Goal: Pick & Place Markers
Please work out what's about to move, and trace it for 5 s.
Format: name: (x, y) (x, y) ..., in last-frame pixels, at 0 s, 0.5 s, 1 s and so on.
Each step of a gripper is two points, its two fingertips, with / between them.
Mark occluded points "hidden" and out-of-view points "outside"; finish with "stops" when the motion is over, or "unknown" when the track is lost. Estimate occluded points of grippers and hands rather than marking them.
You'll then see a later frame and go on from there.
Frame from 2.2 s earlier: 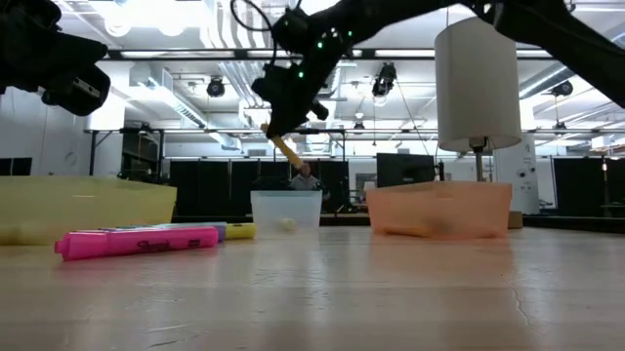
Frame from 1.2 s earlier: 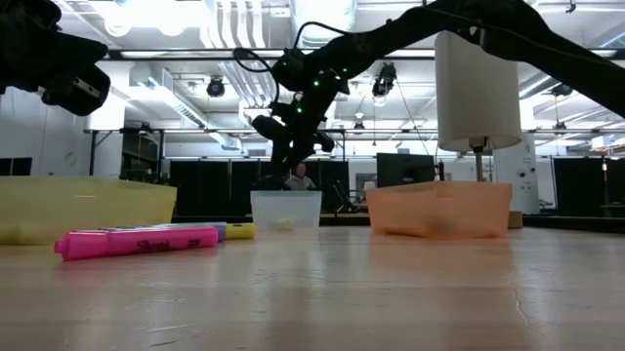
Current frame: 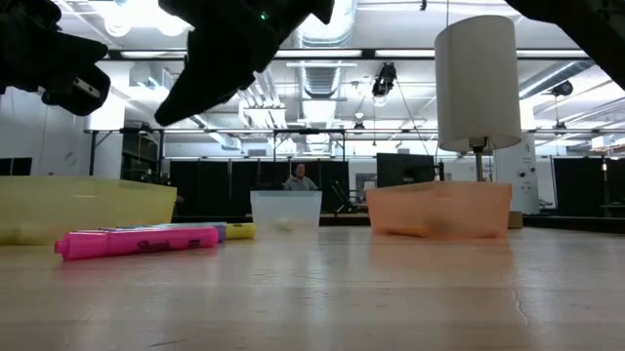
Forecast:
magenta highlighter: (137, 243) (138, 243) (145, 243) (159, 232) (224, 175) (267, 148) (278, 154) (285, 161) (288, 211) (289, 223) (289, 223)
robot's right gripper: (159, 115)/(160, 119) (170, 191)/(170, 190) (177, 251)/(175, 247) (193, 242)/(193, 241) (275, 173)/(274, 174) (290, 142)/(289, 141) (286, 157)/(287, 156) (293, 165)/(296, 165) (289, 171)/(298, 172) (277, 171)/(288, 173) (221, 154)/(224, 153)

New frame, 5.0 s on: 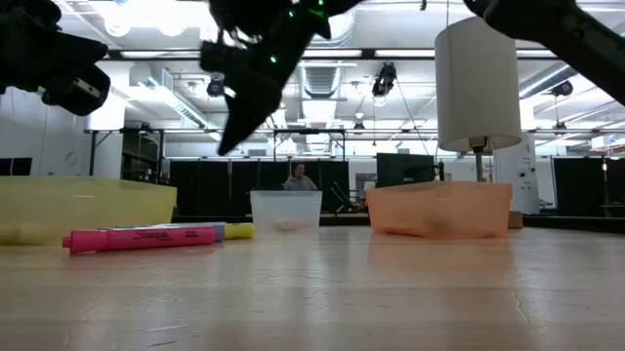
reddish pink highlighter: (140, 239) (142, 239) (143, 240) (147, 239) (150, 192) (193, 146) (240, 146) (273, 163) (288, 174) (293, 204) (295, 221)
robot's right gripper: (221, 154)/(224, 153) (165, 145)/(167, 141) (185, 215)/(184, 209) (197, 248)/(198, 245) (187, 200)/(188, 201) (224, 118)/(227, 120) (273, 153)/(275, 152) (303, 171)/(307, 171) (294, 172)/(298, 173) (295, 178)/(306, 178) (243, 160)/(252, 163)

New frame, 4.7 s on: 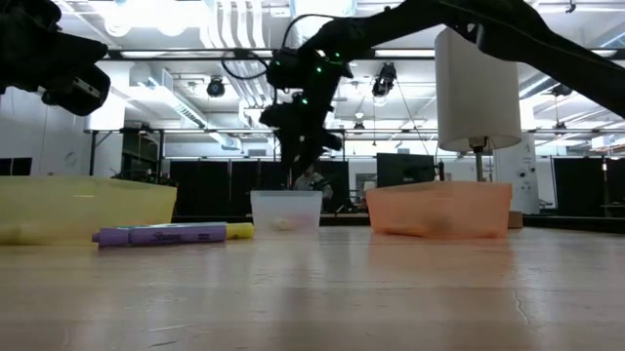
purple highlighter: (160, 235) (160, 235) (160, 235) (164, 235) (166, 234) (166, 234) (166, 234) (165, 236) (164, 240) (147, 251) (132, 272)
yellow highlighter: (199, 232) (199, 232) (199, 232) (198, 232) (194, 232) (191, 231) (191, 231) (194, 233) (201, 236) (201, 244) (202, 257)
teal highlighter: (180, 231) (180, 231) (180, 231) (180, 231) hidden hidden hidden hidden (174, 236) (168, 241) (157, 251)
blue highlighter: (183, 229) (183, 229) (183, 229) (183, 229) hidden hidden hidden hidden (195, 232) stops
robot's right gripper: (282, 175)/(294, 178) (224, 152)/(228, 154) (182, 167)/(183, 166) (197, 227)/(198, 224) (205, 246)/(206, 242) (159, 189)/(164, 186) (190, 192)/(190, 192) (193, 212)/(194, 212) (207, 235)/(207, 235) (177, 173)/(178, 173) (153, 150)/(153, 150)

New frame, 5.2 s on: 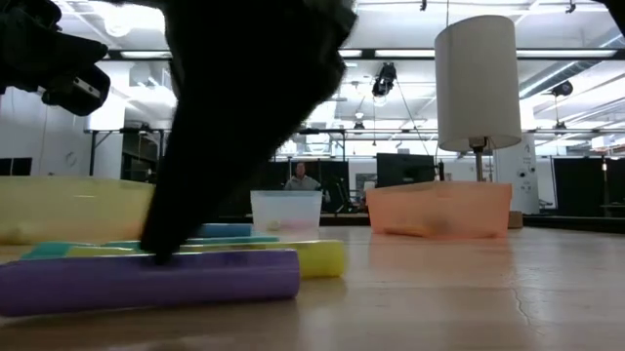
purple highlighter: (129, 282) (138, 280) (151, 276) (166, 272) (162, 256) (198, 130) (248, 161) (280, 176) (287, 203) (287, 219) (287, 219)
yellow highlighter: (203, 263) (200, 263) (202, 262) (207, 260) (217, 263) (219, 270) stops
teal highlighter: (152, 255) (152, 255) (151, 255) (151, 254) (157, 248) (163, 243) (167, 238) (169, 235) stops
robot's right gripper: (149, 235)/(150, 235) (147, 290)/(147, 290) (123, 189)/(136, 193) (188, 294)/(196, 272) (193, 294)/(195, 287) (208, 136)/(209, 136) (257, 172)/(258, 170) (288, 179)/(289, 177) (288, 185)/(294, 182) (276, 182)/(281, 179) (261, 176)/(262, 173)

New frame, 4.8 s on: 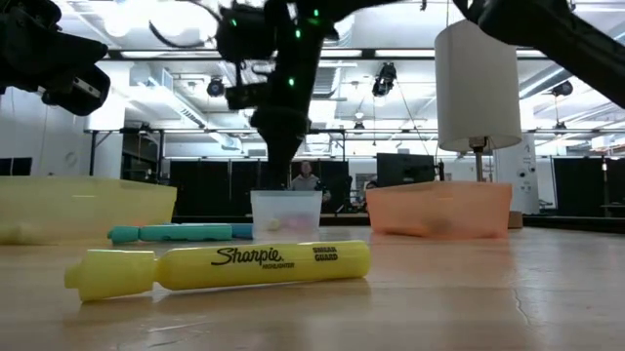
yellow highlighter: (218, 269) (218, 269) (218, 269) (217, 259) (217, 249) (215, 232) (239, 207) (264, 182) (285, 175) (290, 202) (290, 214)
robot's right gripper: (272, 182)/(275, 178) (251, 159)/(248, 157) (209, 110)/(208, 114) (234, 237)/(229, 228) (257, 300)/(251, 285) (222, 245)/(222, 241) (247, 190)/(247, 188) (280, 194)/(282, 192) (283, 177)/(286, 176) (282, 186)/(289, 185) (252, 174)/(260, 174)

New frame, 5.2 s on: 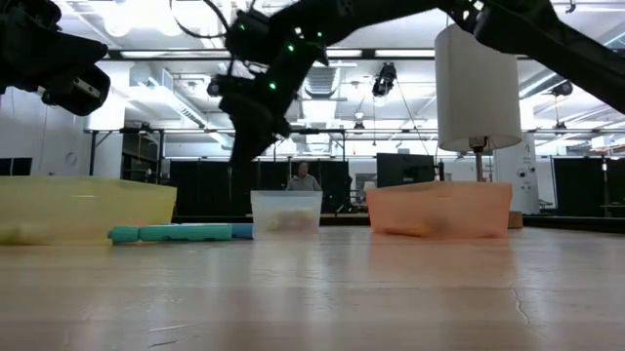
teal highlighter: (170, 233) (170, 233) (170, 233) (170, 234) (153, 238) (165, 196) (207, 124) (251, 134) (283, 174) (292, 195) (290, 204)
robot's right gripper: (232, 166)/(239, 166) (176, 143)/(181, 143) (171, 186)/(175, 183) (189, 242)/(193, 238) (181, 253)/(184, 255) (167, 169)/(171, 174) (227, 101)/(229, 103) (262, 137)/(265, 137) (291, 179)/(294, 179) (292, 190)/(300, 190) (246, 156)/(254, 157)

